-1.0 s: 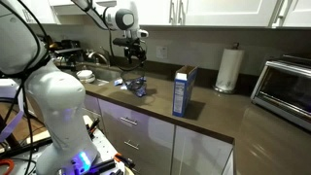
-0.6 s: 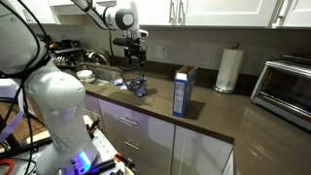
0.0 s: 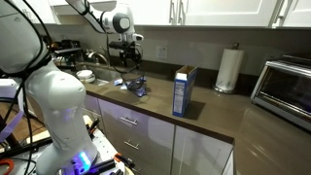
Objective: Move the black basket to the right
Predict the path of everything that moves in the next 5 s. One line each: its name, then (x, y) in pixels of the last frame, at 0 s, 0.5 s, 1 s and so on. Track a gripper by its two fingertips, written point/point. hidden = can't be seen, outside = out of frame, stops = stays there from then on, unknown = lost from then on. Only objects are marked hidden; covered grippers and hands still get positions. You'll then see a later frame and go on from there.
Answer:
black wire mesh basket: (133, 80) (133, 80) (133, 80) (133, 80) (134, 81) (137, 82) (139, 82) (140, 81) (145, 74) (152, 73) (156, 73)
gripper: (137, 69)/(126, 67) (131, 73)/(120, 72) (127, 74)/(115, 73) (128, 78)/(116, 78) (129, 81)/(120, 81) (126, 83)/(122, 83) (126, 81)/(125, 81) (129, 78)/(128, 78) (134, 74)/(133, 74) (142, 72)/(141, 72) (146, 73)/(145, 74)

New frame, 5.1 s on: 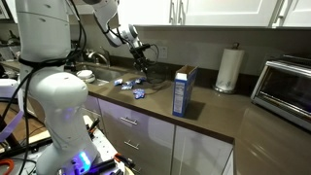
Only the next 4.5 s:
black wire mesh basket: (156, 73) (158, 75) (160, 77) stops
gripper: (146, 74)/(146, 74) (148, 74)/(147, 75) (150, 75)/(150, 76) (152, 76)/(151, 77) (155, 74)/(149, 77) (157, 72)/(148, 76) (157, 72)/(148, 77) (155, 73)/(145, 78) (151, 71)/(141, 76) (141, 70)/(129, 74)

